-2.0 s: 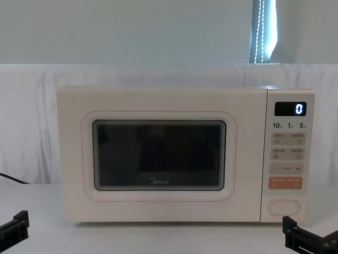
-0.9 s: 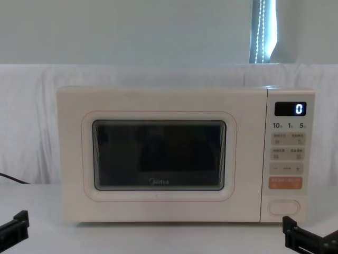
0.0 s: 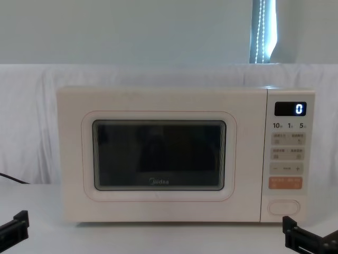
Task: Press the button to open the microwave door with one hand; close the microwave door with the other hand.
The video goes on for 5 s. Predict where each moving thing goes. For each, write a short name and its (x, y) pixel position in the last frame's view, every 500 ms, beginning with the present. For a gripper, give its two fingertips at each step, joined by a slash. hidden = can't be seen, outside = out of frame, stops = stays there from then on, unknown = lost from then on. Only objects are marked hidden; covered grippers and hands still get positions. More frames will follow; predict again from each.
right gripper: (287, 223)/(337, 220) (287, 223)/(337, 220) (287, 223)/(337, 220) (287, 223)/(337, 220) (291, 222)/(335, 219) (302, 220)/(329, 217) (311, 219)/(323, 216) (315, 219)/(321, 217) (310, 213)/(315, 212) (299, 212)/(304, 211) (293, 209)/(298, 208)

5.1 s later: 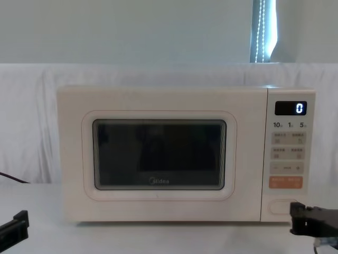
cream microwave door with dark window: (163, 155) (163, 155) (163, 155) (163, 155) (162, 154) (161, 154) (161, 154) (153, 169) (123, 175) (114, 174) (114, 174)
right gripper: (293, 208)/(297, 207) (290, 208)/(294, 208) (287, 209)/(292, 208) (289, 208)/(293, 208) (289, 207)/(293, 206) (287, 206)/(291, 205) (284, 204)/(288, 204) (281, 205)/(286, 205) (280, 206)/(284, 205) (292, 213)/(297, 212) (305, 213)/(310, 212)

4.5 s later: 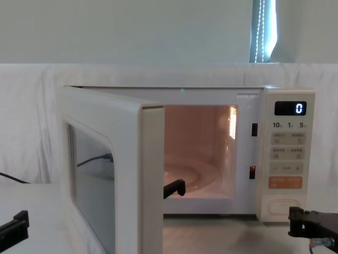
right gripper: (292, 213)/(297, 212) (305, 213)/(310, 212) (319, 213)/(324, 213) (330, 213)/(335, 213) (328, 213)/(335, 213) (319, 213)/(337, 212) (311, 213)/(337, 212) (305, 213)/(337, 212) stops

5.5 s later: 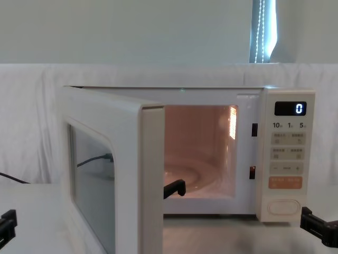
cream microwave door with dark window: (114, 174) (114, 174) (114, 174) (114, 174) (114, 174) (114, 174) (114, 174) (131, 172) (148, 171) (165, 170) (167, 165)
left gripper: (13, 216)/(0, 216) (4, 211)/(1, 211) (6, 196)/(2, 196) (9, 182)/(3, 181) (17, 158)/(12, 157) (42, 135)/(36, 134) (75, 122)/(69, 121) (101, 120)/(95, 119) (127, 119)/(122, 118) (154, 117)/(148, 116) (164, 113)/(159, 112)

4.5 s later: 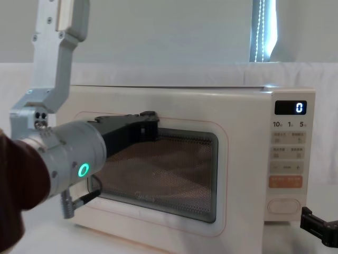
cream microwave door with dark window: (165, 170) (167, 165) (168, 161) (166, 157) (165, 156) (165, 155) (165, 155) (165, 155) (164, 154) stops
left gripper: (154, 117)/(148, 116) (164, 113)/(159, 112) (174, 109)/(169, 108) (182, 108)/(177, 107) (185, 107)/(180, 107) (187, 106)/(181, 106) (188, 105)/(183, 105) (190, 105)/(185, 104) (191, 105)/(185, 104) (189, 107)/(184, 106) (181, 114)/(176, 114)

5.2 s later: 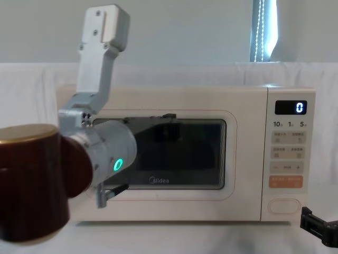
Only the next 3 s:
left gripper: (174, 120)/(169, 119) (139, 149)/(134, 148) (105, 183)/(99, 183) (90, 190)/(84, 189) (91, 190)/(86, 190) (92, 190)/(86, 190) (98, 189)/(83, 190)

